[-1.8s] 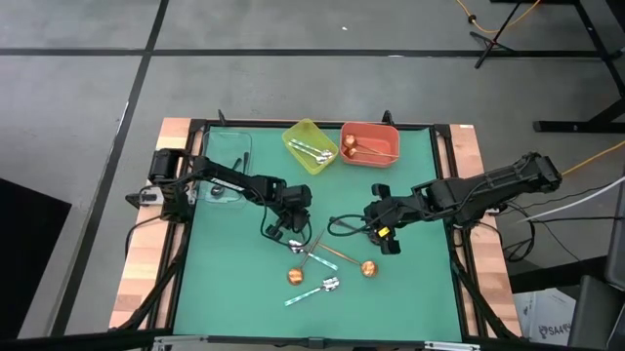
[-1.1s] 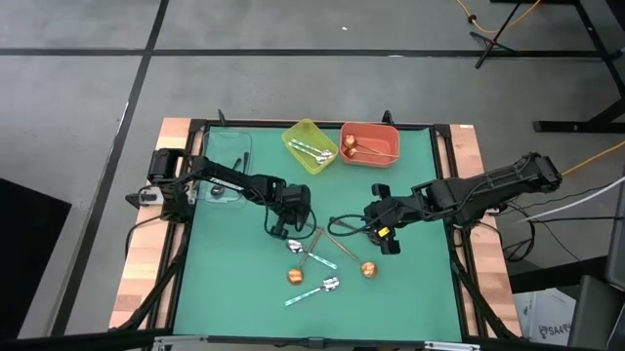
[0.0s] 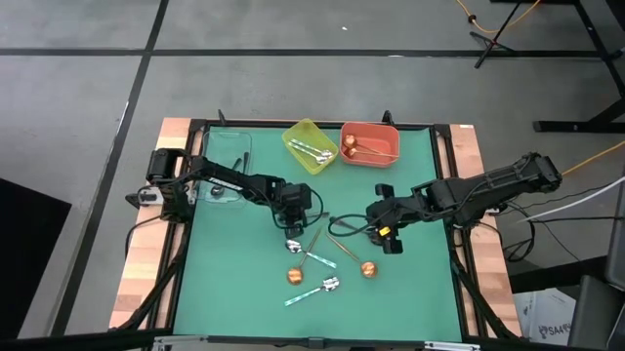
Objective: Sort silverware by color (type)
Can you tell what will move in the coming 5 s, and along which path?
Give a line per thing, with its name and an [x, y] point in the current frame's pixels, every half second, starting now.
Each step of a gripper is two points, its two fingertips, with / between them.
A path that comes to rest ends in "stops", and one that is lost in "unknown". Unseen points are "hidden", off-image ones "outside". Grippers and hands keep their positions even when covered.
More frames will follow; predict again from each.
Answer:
black spoon: [300, 217] [310, 210] [299, 176] [265, 141] [241, 136] [238, 156] [242, 172] stops
robot's left gripper: [301, 219]/[301, 219] [312, 213]/[312, 213] [306, 173]/[306, 174] [267, 139]/[268, 139] [235, 134]/[235, 134] [229, 151]/[229, 151] [228, 170]/[228, 170] [222, 179]/[223, 180] stops
robot's right gripper: [368, 229]/[367, 220] [375, 226]/[374, 218] [378, 219]/[377, 210] [377, 219]/[376, 210] [376, 219]/[375, 211] [375, 219]/[375, 211] stops

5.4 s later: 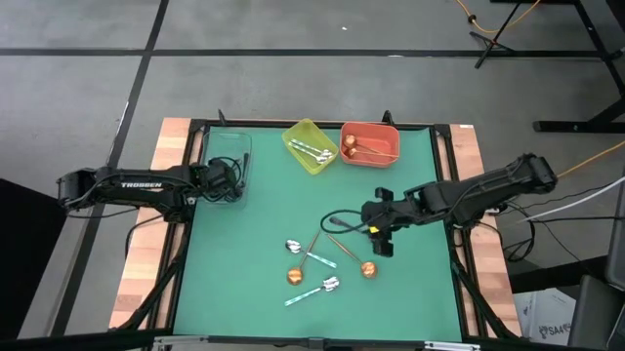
copper spoon: [353, 256] [353, 256] [353, 256] [353, 256] [353, 256] [353, 256] [353, 256] [353, 256] [352, 256] [352, 255] [356, 241]
robot's left gripper: [221, 179]/[226, 182] [223, 178]/[228, 181] [231, 170]/[236, 173] [239, 160]/[245, 163] stops
robot's right gripper: [363, 232]/[364, 223] [357, 236]/[358, 228] [351, 246]/[353, 239] [351, 258]/[353, 250] [351, 258]/[354, 251] [349, 259]/[352, 252] [350, 259]/[353, 252] [350, 258]/[353, 251] [350, 259]/[352, 256] [351, 257]/[351, 257] [354, 245]/[354, 245]

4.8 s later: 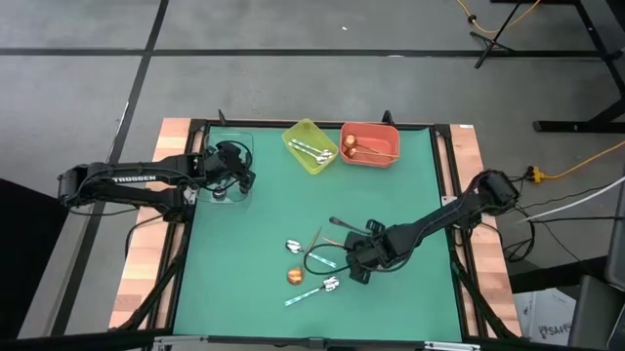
copper spoon: [355, 250] [357, 228] [357, 183] [350, 152] [332, 146] [315, 139] [297, 144] [295, 147] [293, 152] stops
robot's left gripper: [242, 161]/[247, 164] [242, 161]/[247, 164] [242, 161]/[247, 164] [245, 160]/[250, 163] [272, 145]/[276, 148] [287, 151]/[289, 157] [291, 153]/[294, 159] [291, 153]/[294, 158] [292, 155]/[295, 160] [295, 161]/[297, 166] [295, 162]/[295, 162]
robot's right gripper: [355, 252]/[355, 252] [353, 223]/[353, 223] [354, 180]/[354, 180] [342, 148]/[342, 148] [330, 131]/[330, 131] [312, 130]/[312, 130] [296, 142]/[296, 142] [293, 148]/[293, 148] [291, 154]/[291, 154] stops

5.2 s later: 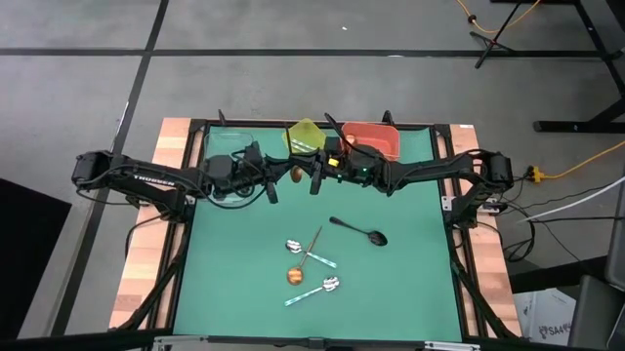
copper spoon: [292, 155] [292, 155] [292, 156] [293, 165] [292, 187] [291, 198] [291, 204] [290, 208] stops
robot's left gripper: [295, 162]/[295, 162] [295, 162]/[295, 162] [295, 162]/[295, 162] [295, 169]/[296, 170] [292, 194]/[292, 194] [290, 207]/[291, 207] [290, 209]/[290, 210] [289, 217]/[289, 217] stops
robot's right gripper: [290, 157]/[290, 157] [290, 157]/[290, 157] [289, 162]/[291, 156] [314, 173]/[315, 165] [322, 194]/[320, 186] [306, 209]/[304, 203] [294, 208]/[292, 203] stops

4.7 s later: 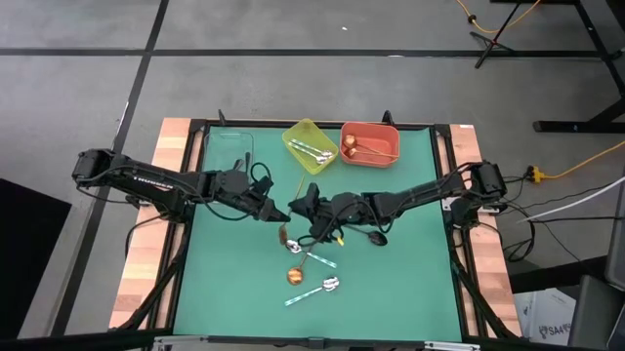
copper spoon: [290, 213] [290, 213] [291, 213] [292, 213] [297, 213] [312, 206] [338, 175] [362, 146] [366, 150] [369, 152] [370, 153]
robot's left gripper: [290, 220]/[290, 220] [290, 221]/[290, 221] [290, 220]/[290, 220] [290, 216]/[292, 216] [292, 198]/[294, 200] [285, 170]/[289, 172] stops
robot's right gripper: [291, 208]/[289, 203] [290, 205]/[288, 202] [290, 203]/[289, 203] [290, 204]/[290, 204] [297, 206]/[297, 206] [313, 199]/[313, 199] [343, 180]/[343, 180] [372, 148]/[372, 148] [377, 143]/[377, 143] [373, 146]/[374, 146] [371, 148]/[372, 145]

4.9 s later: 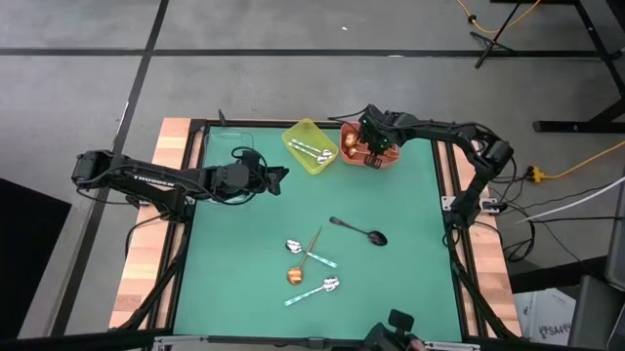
robot's left gripper: [284, 168]/[289, 170] [284, 168]/[289, 170] [291, 182]/[294, 186] [299, 200]/[300, 207] [327, 237]/[326, 246] [309, 242]/[308, 251] [303, 246]/[302, 254] [305, 244]/[303, 251] [307, 247]/[305, 255] stops

